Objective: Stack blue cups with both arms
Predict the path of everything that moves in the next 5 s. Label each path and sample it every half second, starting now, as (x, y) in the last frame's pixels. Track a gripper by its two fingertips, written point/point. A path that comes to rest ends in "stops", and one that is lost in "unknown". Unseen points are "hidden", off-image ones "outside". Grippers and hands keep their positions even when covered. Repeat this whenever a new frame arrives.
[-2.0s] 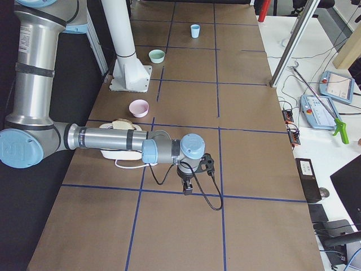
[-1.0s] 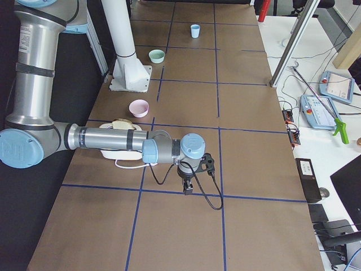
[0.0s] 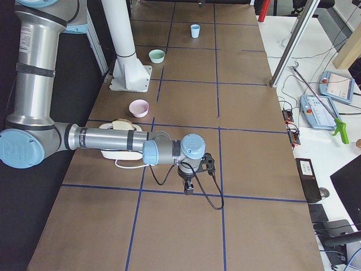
light blue cup: (195, 31) (195, 31) (195, 31) (195, 31) (195, 31) (197, 40) (200, 50) (203, 60) (200, 71) stops
right gripper: (200, 7)/(200, 5) (198, 16)/(198, 13) (197, 23)/(197, 20) (196, 26)/(196, 23) (195, 28)/(195, 25) (197, 37)/(197, 34) (200, 47)/(201, 44) (203, 57)/(204, 55) (200, 68)/(201, 65) (201, 55)/(202, 52) (202, 39)/(203, 36)

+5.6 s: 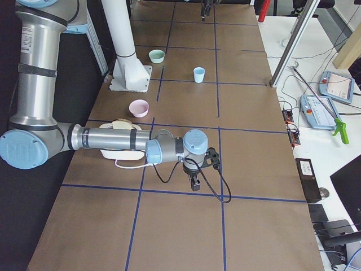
light blue cup: hidden hidden hidden (191, 145) (192, 146) (195, 137) (199, 127) (201, 90) (201, 68) (200, 64) hidden
left gripper: (196, 190)/(195, 185) (197, 175)/(196, 169) (198, 160)/(197, 153) (196, 154)/(195, 146) (190, 158)/(190, 149) (193, 147)/(193, 140) (197, 133)/(198, 129) (199, 94)/(199, 91) (198, 70)/(199, 67) (197, 66)/(198, 64) (201, 75)/(203, 73)

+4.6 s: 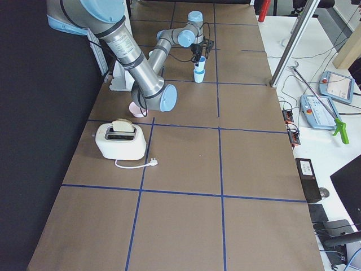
light blue cup: (200, 64) hidden hidden hidden hidden (199, 73) stops
left gripper: (196, 66)/(198, 63) (202, 78)/(204, 75) (208, 90)/(210, 88) (214, 102)/(217, 100) (207, 147)/(208, 143) (197, 184)/(197, 179) (181, 196)/(182, 191) stops

